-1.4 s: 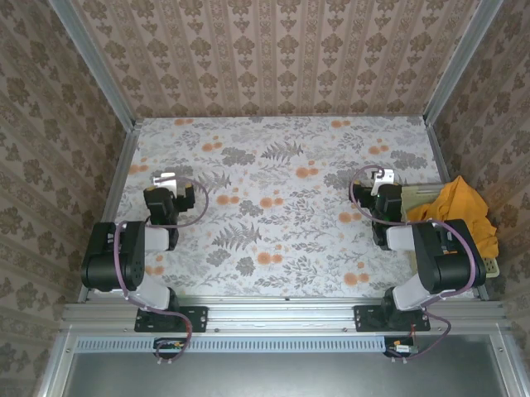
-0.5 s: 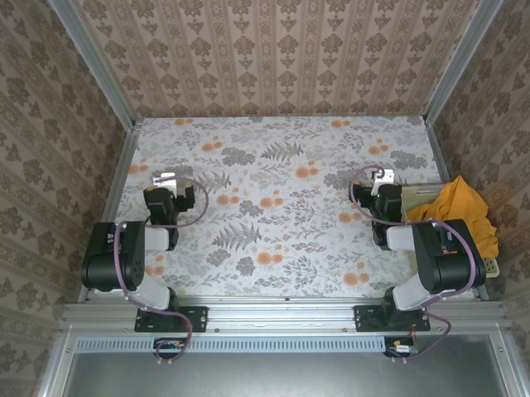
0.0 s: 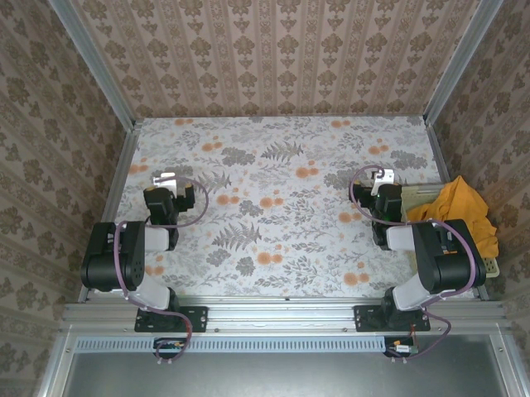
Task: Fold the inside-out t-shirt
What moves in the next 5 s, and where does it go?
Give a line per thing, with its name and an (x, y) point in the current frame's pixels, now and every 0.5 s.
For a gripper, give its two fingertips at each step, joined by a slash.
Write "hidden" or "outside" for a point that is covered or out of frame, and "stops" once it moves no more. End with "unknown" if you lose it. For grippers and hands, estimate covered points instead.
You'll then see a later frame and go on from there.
orange t-shirt: (454, 223) (454, 223) (454, 223) (453, 224) (452, 226) (452, 226) (452, 225) (448, 190) (417, 161) (353, 163) (299, 200)
robot's left gripper: (156, 188)/(185, 186) (147, 178)/(180, 175) (139, 185)/(167, 170) (158, 202)/(182, 186) (167, 205)/(192, 192) (164, 206)/(190, 192) (163, 205)/(189, 192) (167, 202)/(192, 189) (173, 202)/(198, 191) (181, 204)/(207, 194) (194, 209)/(221, 201)
robot's right gripper: (357, 182)/(385, 183) (354, 171)/(385, 170) (372, 160)/(403, 166) (431, 189)/(458, 213) (443, 219)/(463, 245) (435, 227)/(444, 242) (451, 220)/(452, 222) (461, 185)/(462, 187) (446, 145)/(448, 147) (304, 156)/(306, 156) (291, 205)/(310, 198)

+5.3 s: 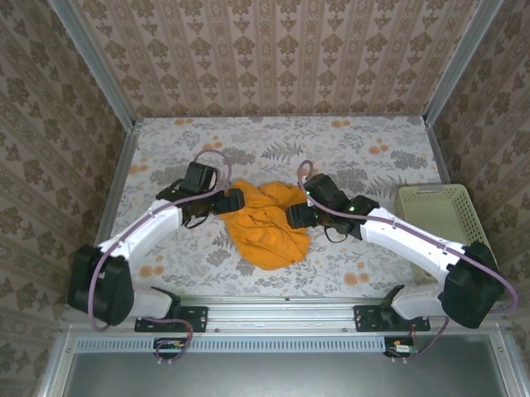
orange t-shirt: (267, 222) (255, 185) (243, 149) (244, 152) (254, 183) (263, 213) (268, 213) (273, 213) (274, 213) (275, 213) (263, 187)
robot's left gripper: (213, 206)/(239, 201) (234, 200)/(240, 199) (203, 125)/(204, 124) (241, 185)/(252, 184) (201, 201)/(223, 192) (217, 207)/(239, 200) (215, 208)/(229, 204) (202, 215)/(218, 208) (209, 210)/(212, 209) (209, 201)/(209, 201) (173, 159)/(174, 158)
robot's right gripper: (291, 214)/(313, 208) (291, 224)/(296, 223) (275, 152)/(276, 152) (303, 193)/(303, 193) (305, 205)/(324, 204) (300, 215)/(320, 214) (313, 213)/(320, 213) (323, 208)/(335, 209) (304, 208)/(330, 202) (267, 216)/(284, 208) (318, 172)/(319, 172)

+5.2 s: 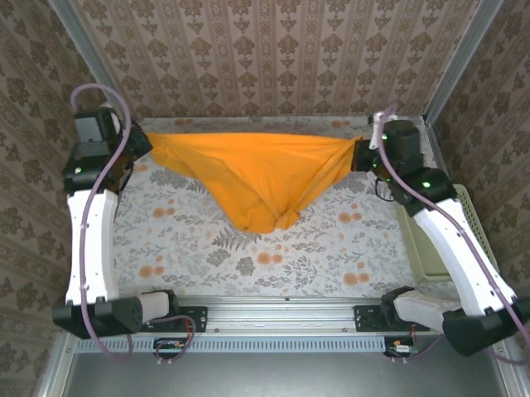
orange t-shirt: (257, 170) (242, 172) (282, 129) (315, 128) (294, 170) (275, 182) (275, 182) (267, 184) stops
robot's left gripper: (140, 138)/(141, 138) (132, 127)/(133, 127) (168, 85)/(169, 85) (205, 42)/(205, 42) (177, 135)/(189, 130) (205, 158)/(219, 152) (220, 165)/(233, 159) (208, 159)/(225, 154) (215, 219)/(237, 219) (209, 227)/(232, 225) (210, 227)/(233, 224)
robot's right gripper: (358, 145)/(359, 145) (357, 137)/(358, 137) (382, 97)/(383, 97) (428, 78)/(429, 78) (267, 212)/(277, 207) (309, 180)/(331, 180) (325, 221)/(344, 224) (304, 227)/(323, 228) (294, 243)/(309, 241) (281, 240)/(290, 238) (289, 240)/(290, 240)

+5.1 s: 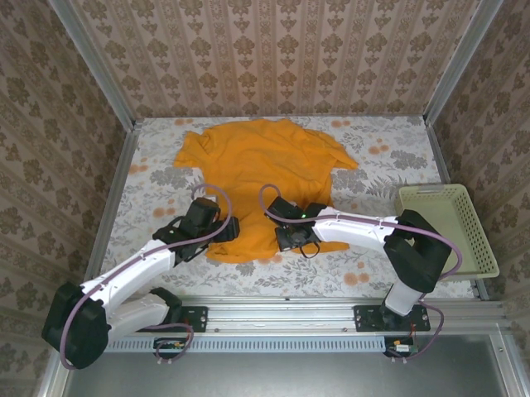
robot's left gripper: (210, 226)/(234, 224) (246, 224)/(272, 237) (269, 220)/(288, 232) (277, 215)/(277, 215) (281, 196)/(282, 196) (278, 193)/(279, 193) (279, 183)/(280, 184) (281, 162)/(282, 162) (302, 150)/(302, 151) (299, 143)/(300, 143) (263, 126)/(264, 126)
robot's right gripper: (289, 240)/(290, 239) (292, 225)/(293, 225) (293, 223)/(294, 223) (297, 222)/(303, 221) (286, 259)/(297, 253) (261, 247)/(271, 239) (261, 219)/(274, 213) (266, 183)/(290, 182) (265, 177)/(291, 177) (272, 176)/(287, 175) (287, 188)/(287, 188)

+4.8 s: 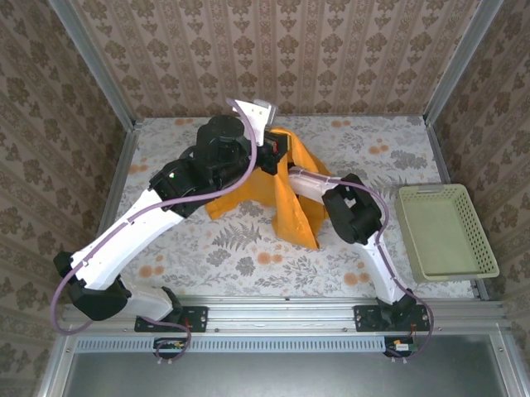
orange t-shirt: (273, 189) (261, 199) (258, 208) (257, 216) (260, 224) (262, 226) (254, 219) (252, 217) (250, 218) (253, 222) (255, 225)
robot's left gripper: (286, 135)/(287, 136) (223, 124)/(224, 124) (201, 151)/(202, 151) (203, 183)/(204, 182) (214, 191)/(234, 189) (251, 203)/(267, 208) (249, 188)/(250, 188) (222, 185)/(223, 185) (213, 195)/(214, 194) (230, 200)/(231, 200) (233, 199)/(233, 199)
robot's right gripper: (285, 181)/(286, 181) (281, 202)/(281, 202) (271, 212)/(272, 211) (266, 215)/(267, 214) (268, 217)/(268, 217) (268, 218)/(269, 218) (270, 221)/(271, 221) (279, 209)/(279, 208) (306, 219)/(311, 218) (279, 207)/(303, 197) (259, 226)/(274, 216)

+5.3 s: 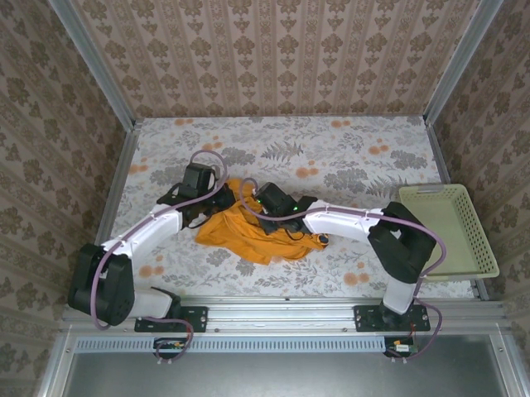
orange t-shirt: (255, 224) (255, 218) (253, 216) (259, 216) (262, 211) (284, 198) (303, 211) (303, 224) stops
robot's left gripper: (232, 198)/(233, 198) (219, 194)/(220, 194) (215, 184)/(226, 180) (232, 220)/(255, 222) (252, 216)/(254, 216) (243, 152)/(244, 152) (234, 204)/(235, 204) (232, 216)/(244, 217) (232, 214)/(243, 215) (230, 220)/(237, 220) (247, 214)/(257, 216)
robot's right gripper: (266, 217)/(267, 216) (276, 200)/(277, 200) (295, 211)/(298, 210) (289, 206)/(306, 202) (297, 210)/(298, 210) (331, 153)/(331, 153) (310, 182)/(311, 182) (306, 197)/(323, 195) (283, 212)/(299, 206) (291, 198)/(292, 198) (296, 191)/(296, 191)

